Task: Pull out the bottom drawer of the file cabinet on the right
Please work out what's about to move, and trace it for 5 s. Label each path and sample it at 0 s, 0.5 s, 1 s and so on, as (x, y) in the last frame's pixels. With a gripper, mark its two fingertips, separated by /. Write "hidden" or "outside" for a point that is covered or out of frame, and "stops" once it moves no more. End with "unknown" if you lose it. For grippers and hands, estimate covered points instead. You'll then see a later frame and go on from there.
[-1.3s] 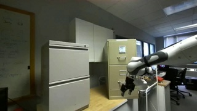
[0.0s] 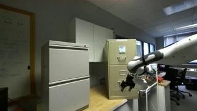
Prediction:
beige file cabinet drawer: (123, 77) (123, 77) (123, 77) (123, 77) (123, 77) (123, 77) (123, 77) (124, 78) (125, 79) (127, 81) (129, 83)
gripper: (129, 91)/(122, 91) (125, 85)/(119, 83) (126, 81)/(120, 77) (128, 81)/(123, 77) (129, 86)/(124, 82) (126, 84)/(124, 82) (125, 84)/(125, 84) (126, 85)/(125, 85) (128, 87)/(128, 87) (131, 90)/(130, 90) (134, 93)/(133, 93)

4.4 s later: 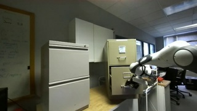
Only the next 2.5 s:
beige file cabinet drawer: (127, 80) (129, 82) (131, 84) stops
gripper: (130, 89)/(129, 89) (133, 92)/(132, 92) (136, 95)/(135, 95) (136, 96)/(135, 95) (140, 97)/(134, 95) (139, 89)/(130, 87)

